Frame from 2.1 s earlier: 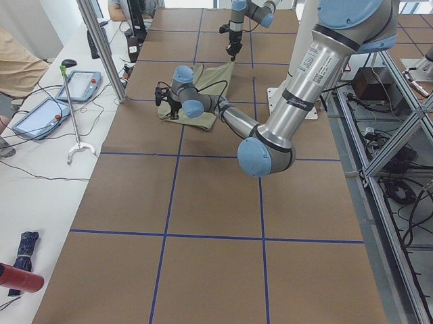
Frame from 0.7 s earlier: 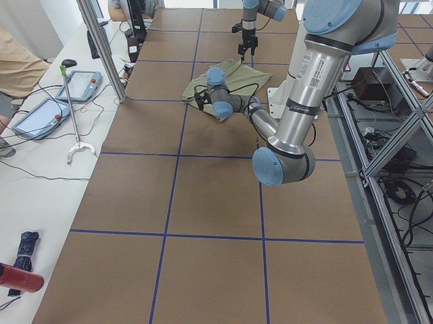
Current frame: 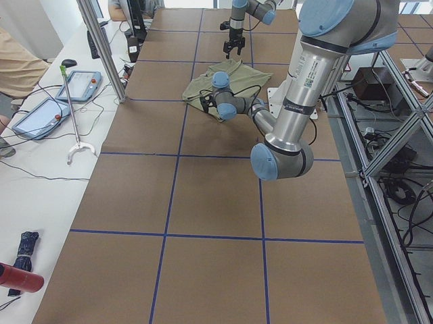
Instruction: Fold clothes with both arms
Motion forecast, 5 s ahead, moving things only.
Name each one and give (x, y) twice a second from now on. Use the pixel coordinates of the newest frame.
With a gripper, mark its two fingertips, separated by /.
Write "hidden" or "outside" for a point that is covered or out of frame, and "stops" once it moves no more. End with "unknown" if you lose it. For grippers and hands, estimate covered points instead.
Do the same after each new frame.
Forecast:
olive green shirt: (225, 88) (225, 88) (225, 88) (225, 88) (225, 88) (224, 89) (221, 93) (216, 96) (208, 99) (200, 101) (194, 103)
robot's left gripper: (222, 119)/(219, 112) (220, 121)/(218, 115) (221, 124)/(218, 117) (221, 123)/(218, 117) (220, 122)/(219, 119) (219, 119)/(218, 119) (200, 121)/(200, 120) (163, 117)/(163, 117) (144, 113)/(144, 112) (150, 112)/(150, 106) (166, 113)/(167, 107)
robot's right gripper: (228, 59)/(239, 56) (228, 59)/(238, 56) (228, 59)/(238, 56) (227, 58)/(237, 55) (226, 58)/(237, 54) (226, 58)/(236, 54) (225, 59)/(236, 55) (222, 58)/(233, 56) (222, 59)/(232, 56) (221, 67)/(231, 63) (230, 82)/(233, 75)

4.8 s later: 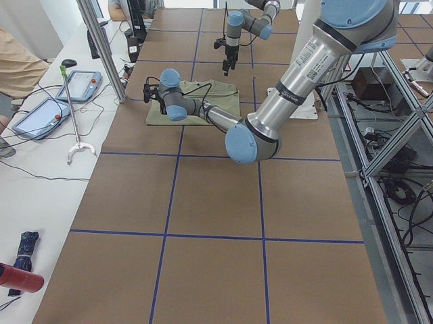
robot's left gripper: (163, 112)/(163, 106) (169, 116)/(170, 111) (173, 119)/(173, 114) (173, 120)/(173, 115) (173, 120)/(173, 115) (173, 119)/(173, 114) (174, 117)/(174, 112) (177, 118)/(177, 113) (177, 118)/(177, 113) (178, 116)/(178, 111) (180, 113)/(180, 108)
robot's right gripper: (227, 77)/(233, 71) (234, 89)/(232, 80) (234, 94)/(229, 85) (236, 97)/(230, 87) (235, 92)/(230, 82) (237, 77)/(231, 68) (232, 80)/(226, 70) (220, 92)/(215, 81) (209, 84)/(205, 74) (203, 78)/(199, 68) (196, 84)/(195, 73)

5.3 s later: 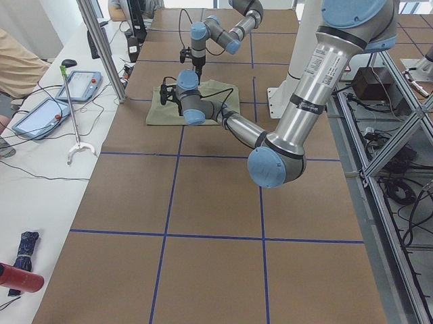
robot's left gripper: (181, 112)/(181, 106) (182, 113)/(183, 99) (188, 112)/(189, 95) (188, 110)/(190, 93) (188, 110)/(190, 93) (189, 113)/(191, 96) (193, 111)/(193, 94) (221, 112)/(217, 96) (241, 117)/(236, 105) (246, 121)/(241, 110) (246, 123)/(241, 113)
robot's right gripper: (201, 84)/(204, 75) (218, 85)/(226, 80) (223, 87)/(233, 83) (228, 89)/(237, 85) (229, 90)/(238, 87) (231, 90)/(234, 88) (232, 87)/(232, 87) (233, 83)/(234, 83) stops

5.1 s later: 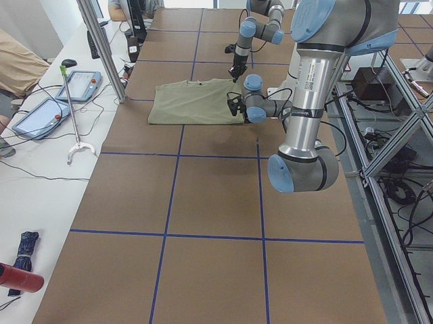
olive green shirt: (197, 103) (197, 103) (197, 103) (198, 102) (201, 101) (203, 99) (205, 98) (204, 97) stops
robot's left gripper: (245, 123)/(241, 114) (244, 123)/(241, 116) (241, 124)/(240, 120) (240, 121)/(240, 120) (244, 109)/(244, 109) (253, 91)/(253, 90) (232, 83)/(232, 82) (208, 90)/(208, 90) (194, 98)/(194, 97) (168, 110)/(168, 107) (165, 119)/(165, 110)
robot's right gripper: (235, 83)/(235, 82) (235, 83)/(235, 82) (235, 82)/(235, 82) (235, 82)/(235, 82) (241, 81)/(241, 81) (248, 66)/(248, 66) (229, 57)/(230, 57) (211, 67)/(211, 67) (198, 74)/(199, 74) (178, 78)/(184, 76) (169, 66)/(179, 62)

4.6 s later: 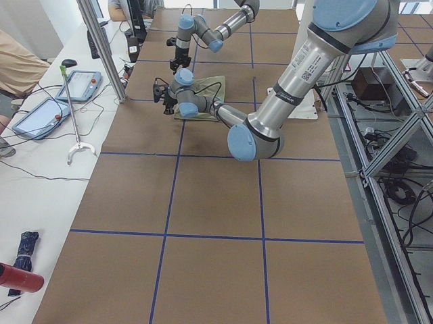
robot's left gripper: (166, 112)/(165, 107) (166, 120)/(166, 111) (171, 131)/(174, 122) (169, 150)/(176, 141) (167, 169)/(177, 154) (165, 193)/(176, 174) (165, 214)/(175, 193) (167, 218)/(176, 195) (168, 216)/(176, 194) (166, 215)/(175, 193) (169, 220)/(178, 197)
robot's right gripper: (176, 76)/(183, 74) (169, 65)/(179, 61) (177, 49)/(183, 44) (190, 35)/(192, 30) (203, 23)/(204, 18) (215, 17)/(216, 12) (219, 8)/(219, 2) stops

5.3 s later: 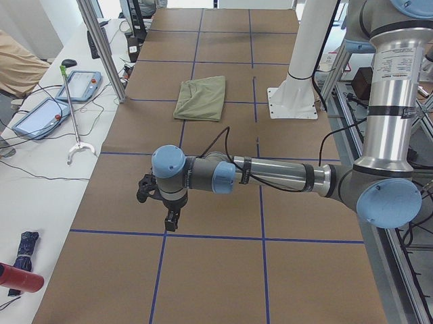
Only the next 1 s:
robot's left gripper: (175, 227)/(182, 204) (184, 233)/(189, 209) (181, 230)/(186, 206)

